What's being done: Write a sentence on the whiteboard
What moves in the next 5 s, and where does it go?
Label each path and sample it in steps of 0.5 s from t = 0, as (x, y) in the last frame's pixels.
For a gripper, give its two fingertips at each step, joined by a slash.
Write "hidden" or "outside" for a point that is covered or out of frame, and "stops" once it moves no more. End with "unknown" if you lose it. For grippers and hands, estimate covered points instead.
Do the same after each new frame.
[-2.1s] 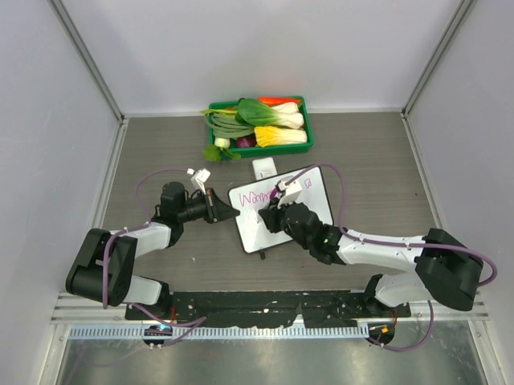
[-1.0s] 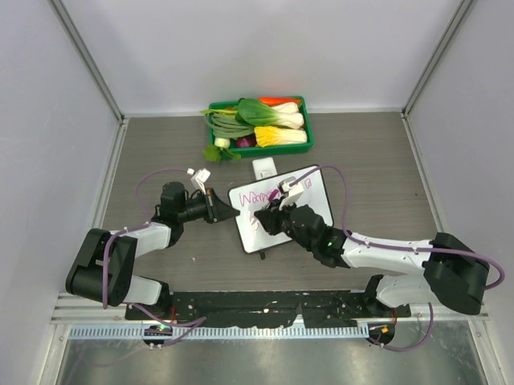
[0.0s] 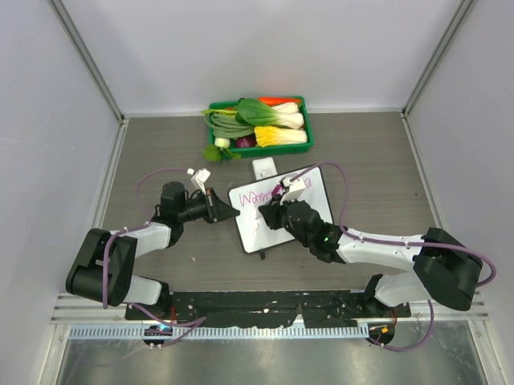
pink marker: (267, 203) (271, 198) (269, 198) (270, 200) (272, 200) (274, 197) (274, 196) (274, 199) (275, 203) (277, 199) (277, 198)
robot's right gripper: (262, 207)/(264, 206) (265, 202)/(268, 201) (264, 200)/(266, 200) (263, 206)/(265, 205) (267, 207)/(269, 207) (269, 201)/(272, 200) (268, 200)/(270, 199) (268, 203)/(271, 202) (270, 208)/(272, 208) (271, 202)/(273, 202) (272, 202)/(274, 202)

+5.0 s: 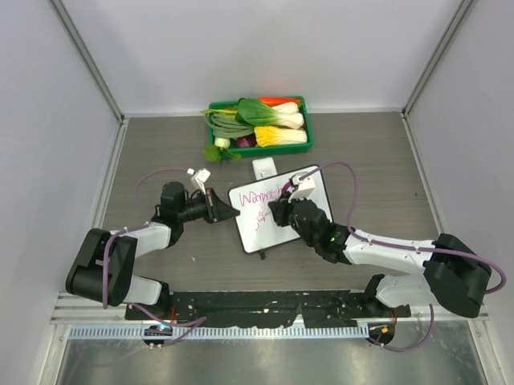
pink marker: (277, 198) (278, 202) (282, 196) (282, 196) (282, 196) (286, 193) (285, 194) (283, 195) (284, 198) (285, 200) (288, 196)

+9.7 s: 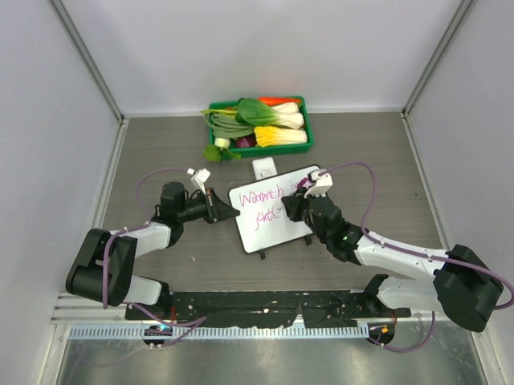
pink marker: (292, 193) (293, 197) (296, 197) (307, 188) (318, 178) (317, 185) (313, 193) (309, 193) (303, 191) (304, 190) (306, 188)
robot's right gripper: (285, 198)/(287, 198) (286, 203)/(288, 203) (289, 203)/(291, 203) (291, 188)/(294, 188) (305, 183)/(307, 183) (307, 189)/(309, 189) (304, 197)/(306, 197) (299, 199)/(301, 198) (295, 196)/(297, 196) (294, 195)/(296, 195) (300, 192)/(302, 191)

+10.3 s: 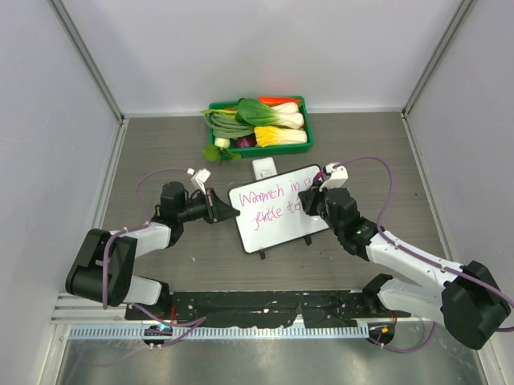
pink marker: (309, 188) (316, 188) (317, 188) (319, 189) (320, 192) (321, 186) (321, 188) (322, 191) (324, 184) stops
robot's right gripper: (301, 193)/(304, 193) (306, 193)/(308, 193) (309, 193)/(311, 193) (309, 194)/(311, 194) (312, 197)/(314, 197) (313, 189)/(315, 189) (314, 193)/(316, 193) (314, 196)/(316, 196) (316, 189)/(318, 189) stops

